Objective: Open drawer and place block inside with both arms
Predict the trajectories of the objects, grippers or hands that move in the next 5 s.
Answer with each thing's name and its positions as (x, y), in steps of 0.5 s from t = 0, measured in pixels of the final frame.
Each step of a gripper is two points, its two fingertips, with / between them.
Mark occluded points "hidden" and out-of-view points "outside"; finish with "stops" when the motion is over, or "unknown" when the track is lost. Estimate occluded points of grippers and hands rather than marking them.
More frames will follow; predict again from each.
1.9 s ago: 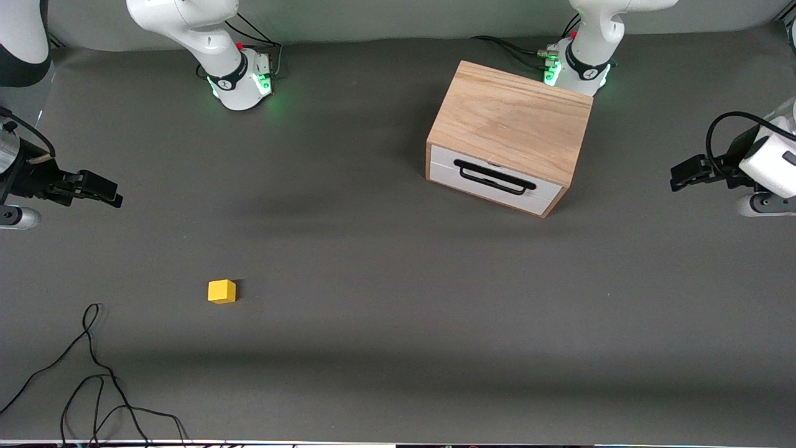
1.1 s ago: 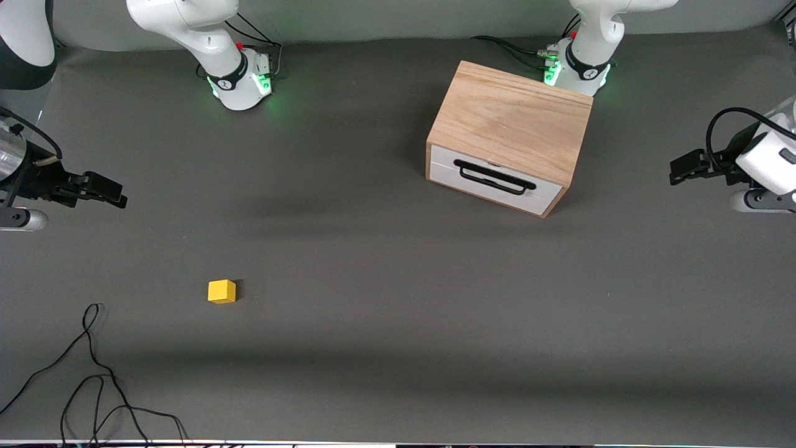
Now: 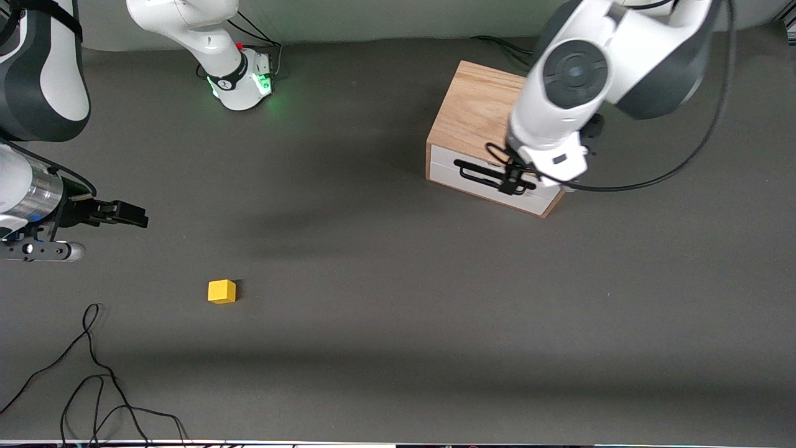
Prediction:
white-fronted wooden drawer: (500, 154) (500, 154) (500, 154) (500, 154) (500, 154) (497, 162) (494, 172) (491, 183) (486, 202) (484, 209) (484, 209)
robot's left gripper: (506, 182)/(521, 141) (498, 194)/(510, 155) (488, 215)/(498, 179) (483, 217)/(493, 183) (482, 216)/(492, 183) (480, 226)/(490, 193) (473, 248)/(483, 214) (468, 265)/(477, 231) (461, 287)/(470, 253) (462, 303)/(471, 267) (542, 287)/(564, 249)
robot's right gripper: (101, 222)/(144, 223) (102, 235)/(145, 236) (104, 237)/(146, 238) (104, 237)/(146, 238) (105, 237)/(148, 238) (111, 244)/(152, 245) (126, 260)/(166, 262) (145, 282)/(183, 282) (165, 299)/(201, 298) (199, 302)/(234, 299) (203, 294)/(235, 292)

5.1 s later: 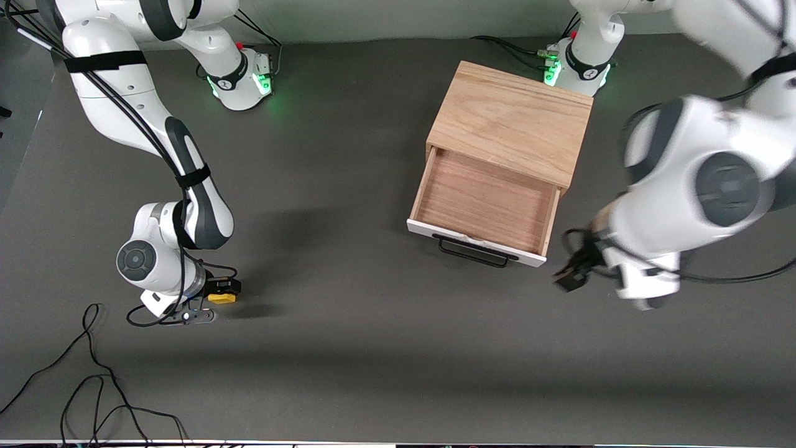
yellow block: (221, 291) (221, 294) (249, 286) (339, 237) hidden hidden hidden hidden (453, 192) stops
robot's left gripper: (560, 276)/(585, 239) (641, 226)/(684, 203) (666, 192)/(716, 183) (679, 186)/(732, 184) (682, 192)/(735, 191) (684, 192)/(739, 190) (676, 191)/(730, 190) stops
robot's right gripper: (204, 294)/(234, 292) (211, 296)/(230, 295) (234, 286)/(255, 289) (325, 235)/(348, 241) (425, 185)/(450, 189) (449, 190)/(471, 192) (447, 189)/(468, 193) (440, 191)/(467, 196) (441, 187)/(477, 194) (390, 192)/(432, 203) (257, 228)/(300, 239)

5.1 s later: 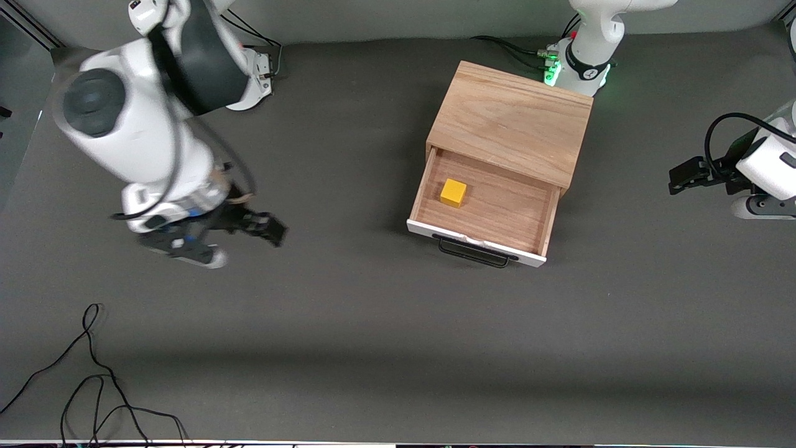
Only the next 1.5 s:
robot's right gripper: (238, 230)/(280, 242) (139, 218)/(178, 228) (106, 215)/(144, 223) (105, 218)/(146, 222)

